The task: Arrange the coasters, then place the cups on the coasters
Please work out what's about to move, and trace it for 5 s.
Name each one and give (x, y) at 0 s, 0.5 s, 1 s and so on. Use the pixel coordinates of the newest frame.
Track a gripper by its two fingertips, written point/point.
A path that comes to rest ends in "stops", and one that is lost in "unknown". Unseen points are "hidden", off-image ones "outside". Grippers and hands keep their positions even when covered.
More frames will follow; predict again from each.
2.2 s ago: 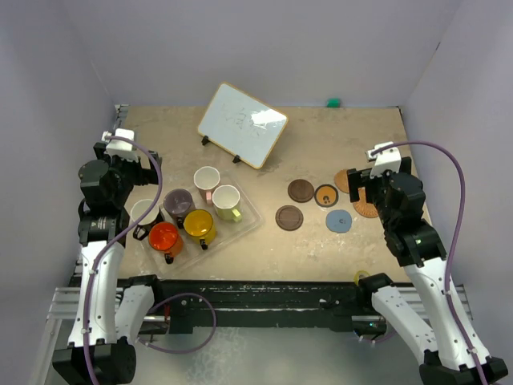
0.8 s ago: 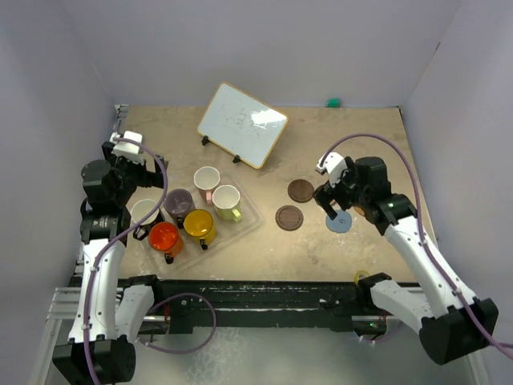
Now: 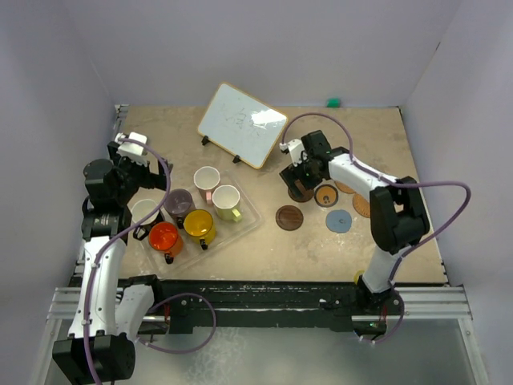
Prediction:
dark brown wooden coaster: (301, 190) (301, 190) (296, 189) (289, 187) stops
robot's right gripper: (294, 196)/(312, 181) (293, 199)/(311, 185) (290, 199)/(307, 184) (282, 195)/(298, 180) (289, 193)/(306, 175) (317, 202)/(335, 187) (322, 209)/(339, 194) (321, 204)/(337, 190) (318, 199)/(333, 185) (326, 210)/(342, 192) (340, 233)/(353, 213)

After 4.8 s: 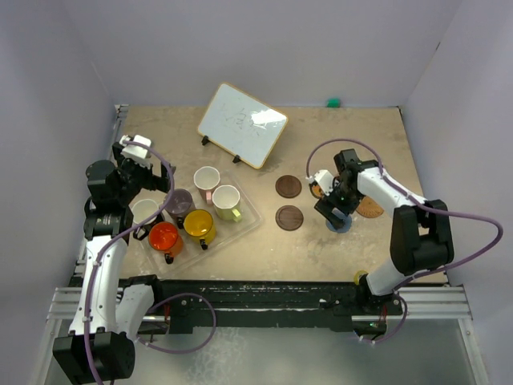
blue round coaster: (338, 221) (338, 221) (331, 220) (328, 219) stops
small tan woven coaster: (349, 180) (349, 180) hidden hidden hidden (349, 180) (349, 180) (349, 180) (357, 186) stops
large woven rattan coaster: (368, 203) (368, 203) (368, 203) (368, 203) (368, 203) (368, 203) (368, 203) (368, 203) (375, 209) stops
robot's right gripper: (336, 227)/(350, 208) (342, 236)/(353, 216) (335, 231)/(343, 212) (329, 232)/(338, 212) (345, 208)/(362, 192) (348, 185)/(367, 174) (346, 176)/(367, 166) (348, 178)/(367, 169) (357, 185)/(376, 174) (358, 189)/(378, 179) (380, 201)/(402, 191)

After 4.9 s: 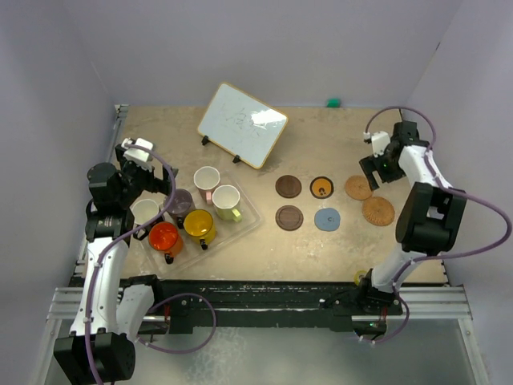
large woven rattan coaster: (378, 211) (377, 213) (376, 215) (370, 217) (364, 220) stops
robot's left gripper: (147, 156)/(177, 169) (148, 156)/(177, 169) (148, 156)/(177, 169) (148, 156)/(177, 169) (148, 156)/(177, 169) (148, 155)/(177, 169) (146, 156)/(176, 170) (154, 167)/(179, 184) (177, 165)/(196, 182) (188, 161)/(201, 169) (199, 166)/(208, 172)
robot's right gripper: (372, 189)/(394, 179) (380, 215)/(400, 204) (376, 220)/(394, 207) (367, 223)/(383, 207) (361, 226)/(378, 212) (363, 210)/(381, 196) (355, 224)/(372, 210) (332, 191)/(352, 174) (310, 184)/(328, 166) stops

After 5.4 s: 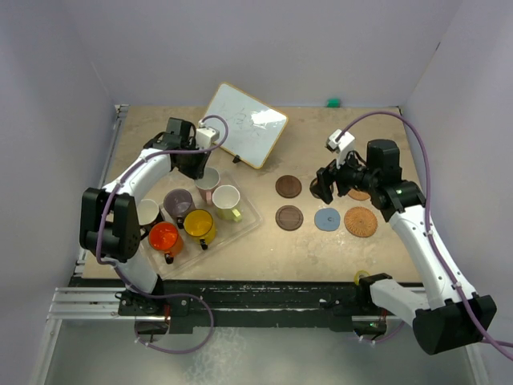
pink mug: (208, 184) (206, 183) (202, 163) (226, 147) (264, 154) (283, 161) (286, 161) (288, 164) (292, 168) (311, 169) (348, 176)
robot's left gripper: (200, 174)/(203, 176) (199, 174)/(201, 175) (193, 153)/(194, 154) (214, 130)/(216, 131) (262, 146)/(264, 147) (273, 149)/(274, 149) (276, 149)/(278, 150) (277, 152)/(279, 152) (281, 155)/(283, 156) (264, 137)/(284, 148) (222, 139)/(242, 154)
robot's right gripper: (310, 188)/(328, 170) (300, 184)/(317, 166) (282, 167)/(298, 148) (281, 153)/(300, 136) (292, 148)/(312, 135) (296, 158)/(313, 152) (292, 158)/(307, 153) (294, 154)/(299, 153) (299, 161)/(300, 160) (324, 156)/(325, 156) (367, 168)/(368, 168)

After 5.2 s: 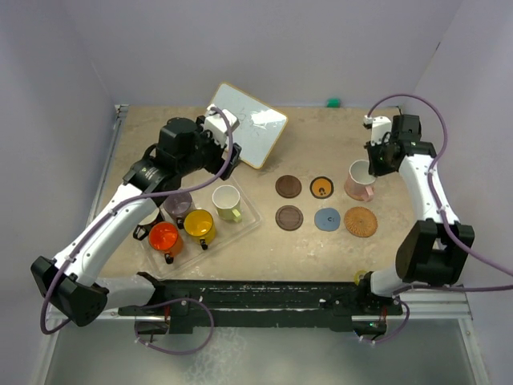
robot's left gripper: (220, 143)/(240, 160) (217, 146)/(237, 164) (215, 145)/(236, 163) (214, 144)/(235, 163) (214, 145)/(235, 163) (209, 145)/(231, 164) (203, 158)/(224, 175) (210, 181)/(227, 193) (210, 188)/(221, 194) (217, 196)/(221, 198) (220, 194)/(222, 195)
robot's right gripper: (370, 171)/(372, 170) (373, 169)/(375, 169) (375, 169)/(377, 169) (375, 172)/(376, 172) (373, 174)/(378, 174) (376, 161)/(393, 162) (349, 153)/(368, 149) (332, 170)/(349, 163) (329, 173)/(345, 165) (328, 173)/(343, 165) (317, 172)/(333, 162)

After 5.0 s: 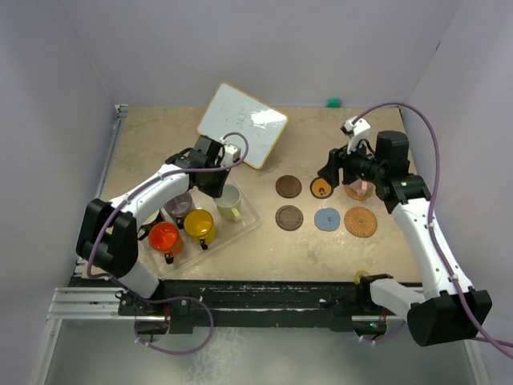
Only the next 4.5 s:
light green mug: (228, 201) (236, 181) (252, 173) (260, 172) (268, 172) (282, 172) (305, 169) (332, 186) (355, 199) (365, 207)
robot's left gripper: (220, 194)/(221, 195) (226, 173)/(227, 174) (242, 162)/(244, 163) (248, 163)/(250, 164) (254, 164)/(256, 165) (260, 160)/(264, 162) (246, 147)/(260, 157) (219, 149)/(238, 163) (218, 152)/(237, 167) (219, 154)/(238, 169)
robot's right gripper: (318, 172)/(333, 162) (278, 166)/(294, 155) (271, 160)/(288, 151) (265, 166)/(280, 159) (271, 163)/(274, 162) (280, 166)/(280, 166) (314, 162)/(315, 162) (346, 173)/(347, 173) (369, 192)/(370, 192) (381, 204)/(382, 204)

